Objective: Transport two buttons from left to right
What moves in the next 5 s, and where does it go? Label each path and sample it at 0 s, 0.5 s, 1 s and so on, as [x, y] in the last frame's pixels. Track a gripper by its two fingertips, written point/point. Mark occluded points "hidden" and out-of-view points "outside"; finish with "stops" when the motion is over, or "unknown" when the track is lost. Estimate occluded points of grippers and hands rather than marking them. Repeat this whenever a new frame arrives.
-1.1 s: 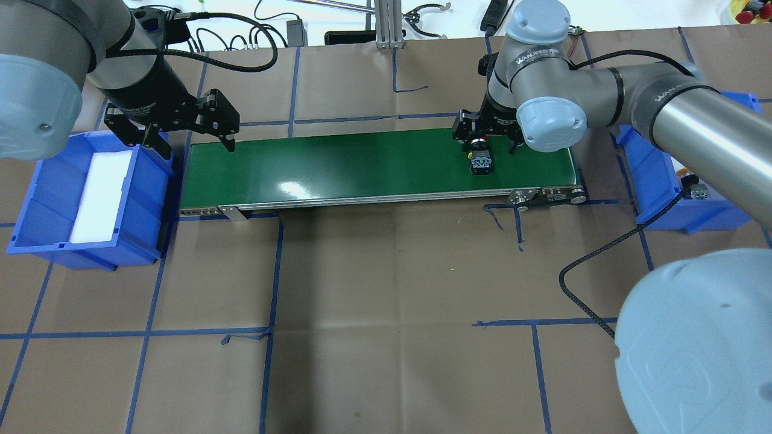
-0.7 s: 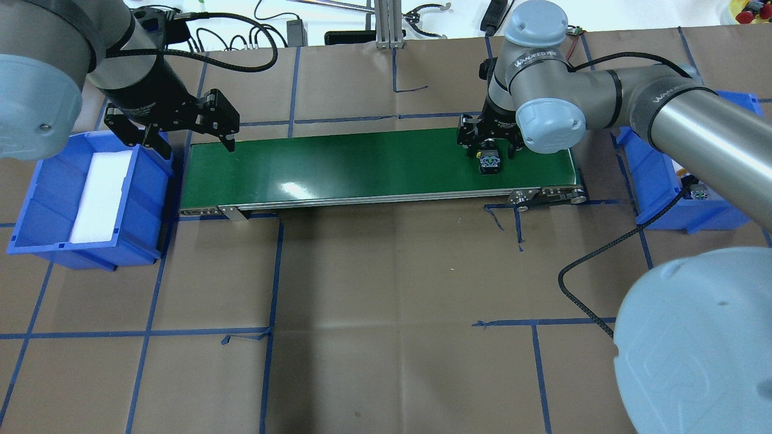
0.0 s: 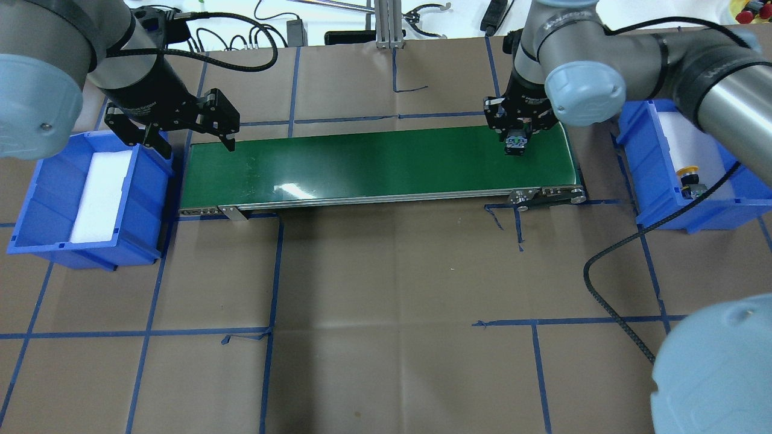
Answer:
red-capped push button: [515, 140] [637, 101] [722, 107] [708, 119] [697, 128] [686, 136] [677, 143] stops
robot's right gripper: [503, 138]/[524, 139] [619, 97]/[644, 97] [705, 103]/[729, 101] [696, 115]/[717, 113] [677, 136]/[697, 134] [671, 145]/[690, 144] [660, 143]/[695, 141] [668, 130]/[712, 127] [691, 88]/[744, 80] [627, 82]/[690, 84] [544, 117]/[611, 123]

